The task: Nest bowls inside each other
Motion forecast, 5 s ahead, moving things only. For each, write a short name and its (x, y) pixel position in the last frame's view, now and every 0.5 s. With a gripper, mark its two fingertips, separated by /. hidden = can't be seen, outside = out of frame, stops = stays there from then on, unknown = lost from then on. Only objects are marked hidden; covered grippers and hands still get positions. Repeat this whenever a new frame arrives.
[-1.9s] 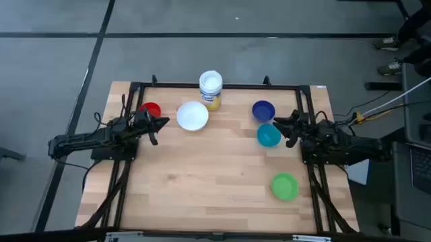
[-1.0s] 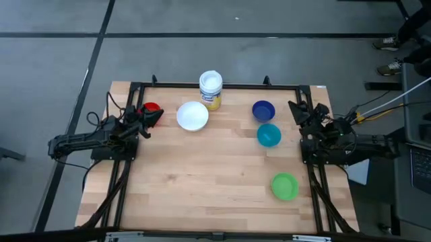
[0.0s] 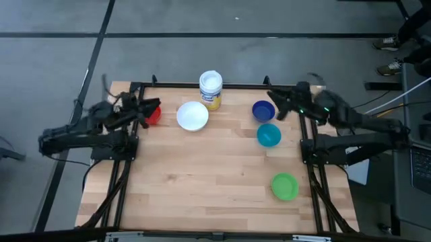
dark blue bowl: (263, 111) (263, 111) (263, 111) (263, 111) (263, 111) (265, 113) (254, 106) (224, 98) (205, 115) (192, 121) (188, 123)
robot's left gripper: (161, 100)/(163, 103) (164, 102)/(167, 107) (166, 104)/(169, 108) (167, 106)/(169, 111) (166, 109)/(168, 113) (166, 109)/(168, 114) (165, 109)/(168, 113) (179, 100)/(180, 102) (180, 105)/(178, 107) (183, 110)/(180, 112) (179, 109)/(173, 112)
robot's right gripper: (267, 92)/(271, 88) (258, 93)/(263, 89) (248, 104)/(253, 101) (254, 118)/(258, 116) (253, 117)/(257, 115) (253, 120)/(258, 119) (247, 114)/(247, 114) (215, 101)/(215, 101) (209, 122)/(209, 122) (201, 129)/(201, 129) (201, 131)/(200, 131)

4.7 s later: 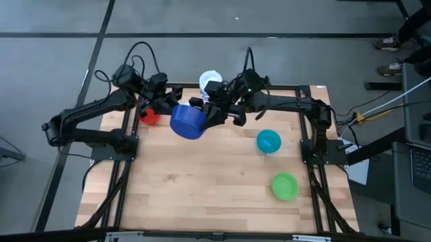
dark blue bowl: (188, 122) (189, 124) (190, 126) (191, 128) (187, 130) (192, 122) (184, 123) (186, 116) (186, 113) (185, 115) (187, 117)
robot's left gripper: (182, 112)/(177, 114) (176, 111)/(170, 114) (173, 115)/(166, 118) (183, 124)/(175, 127) (175, 130)/(174, 130) (176, 126)/(176, 126) (167, 128)/(167, 128) (193, 120)/(193, 120) (184, 123)/(184, 123) (188, 123)/(188, 123) (191, 123)/(191, 123)
robot's right gripper: (200, 128)/(200, 128) (201, 132)/(200, 132) (200, 131)/(200, 131) (201, 132)/(201, 132) (203, 131)/(199, 130) (210, 128)/(194, 124) (208, 105)/(195, 101) (216, 59)/(209, 58) (227, 49)/(221, 47) (218, 60)/(213, 57) (217, 60)/(212, 58)

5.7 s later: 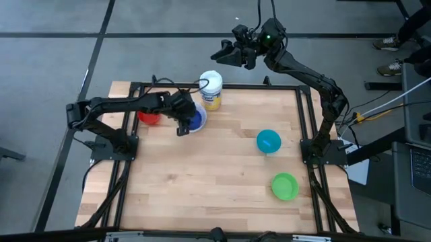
teal bowl: (269, 141) (269, 141) (269, 141) (269, 141) (269, 141) (268, 141) (266, 140) (262, 138) (253, 138) (248, 129) (260, 102)
robot's left gripper: (194, 116)/(194, 122) (206, 91)/(207, 98) (201, 94)/(198, 100) (215, 116)/(215, 122) (218, 122)/(219, 128) (217, 122)/(217, 128) (215, 123)/(216, 129) (215, 122)/(215, 129) (215, 121)/(215, 128) stops
robot's right gripper: (217, 61)/(211, 58) (233, 69)/(223, 64) (241, 139)/(236, 133) (276, 154)/(279, 147) (271, 160)/(274, 153) (265, 157)/(268, 150) (257, 154)/(261, 148) (252, 148)/(255, 144) (252, 147)/(252, 147) (242, 139)/(242, 139) (253, 118)/(253, 118)

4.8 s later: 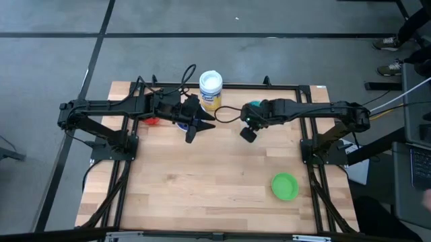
teal bowl: (256, 112) (266, 87) (276, 62) (271, 57) (258, 64) (251, 66) (248, 68) (241, 70) (234, 67) (229, 69) (220, 75)
robot's left gripper: (215, 120)/(215, 126) (214, 107)/(214, 113) (211, 90)/(212, 96) (202, 56)/(203, 63) (201, 56)/(204, 64) (227, 54)/(229, 63) (232, 62)/(233, 70) (230, 57)/(232, 64) (225, 56)/(227, 63) (224, 59)/(224, 60) (216, 57)/(216, 58)
robot's right gripper: (251, 123)/(251, 123) (264, 116)/(264, 116) (279, 74)/(279, 74) (272, 75)/(272, 75) (261, 78)/(261, 78) (257, 79)/(257, 79) (256, 79)/(256, 79) (249, 84)/(249, 84) (241, 79)/(241, 79) (237, 83)/(237, 81) (234, 83)/(232, 73)

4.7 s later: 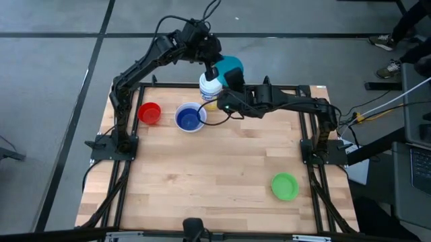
teal bowl: (228, 71) (214, 78) (203, 97) (206, 112) (199, 115) (190, 116) (187, 119) stops
robot's left gripper: (223, 59)/(223, 59) (210, 65)/(210, 65) (200, 89)/(200, 89) (204, 104)/(204, 104) (189, 102)/(189, 102) (186, 108)/(186, 108) (182, 111)/(182, 111) (184, 111)/(184, 112) (186, 107)/(189, 111) (203, 72)/(206, 77) (194, 77)/(195, 83)
robot's right gripper: (237, 84)/(235, 80) (235, 71)/(237, 60) (261, 50)/(267, 41) (259, 64)/(264, 54) (265, 64)/(270, 55) (263, 57)/(269, 49) (263, 57)/(269, 49) (263, 56)/(269, 48) (263, 56)/(269, 49) (252, 110)/(254, 103) (268, 174)/(270, 167)

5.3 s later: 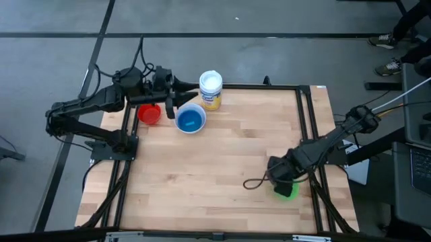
green bowl: (285, 186) (285, 186) (285, 186) (284, 185) (282, 179) (281, 178) (281, 178) (278, 176) (270, 164) (251, 117) (241, 60)
robot's left gripper: (197, 87)/(198, 93) (198, 88)/(198, 95) (198, 89)/(198, 95) (197, 89)/(198, 96) (198, 90)/(198, 96) (198, 91)/(198, 98) (197, 91)/(198, 98) (196, 88)/(197, 95) (196, 89)/(197, 95) (197, 81)/(199, 87) (186, 53)/(192, 58)
robot's right gripper: (285, 181)/(287, 175) (286, 176)/(288, 171) (283, 182)/(285, 177) (282, 178)/(283, 175) (274, 168)/(274, 168) (276, 156)/(277, 155) (285, 168)/(291, 162) (281, 170)/(285, 167) (278, 164)/(278, 163) (262, 115)/(262, 115) (254, 52)/(255, 52)

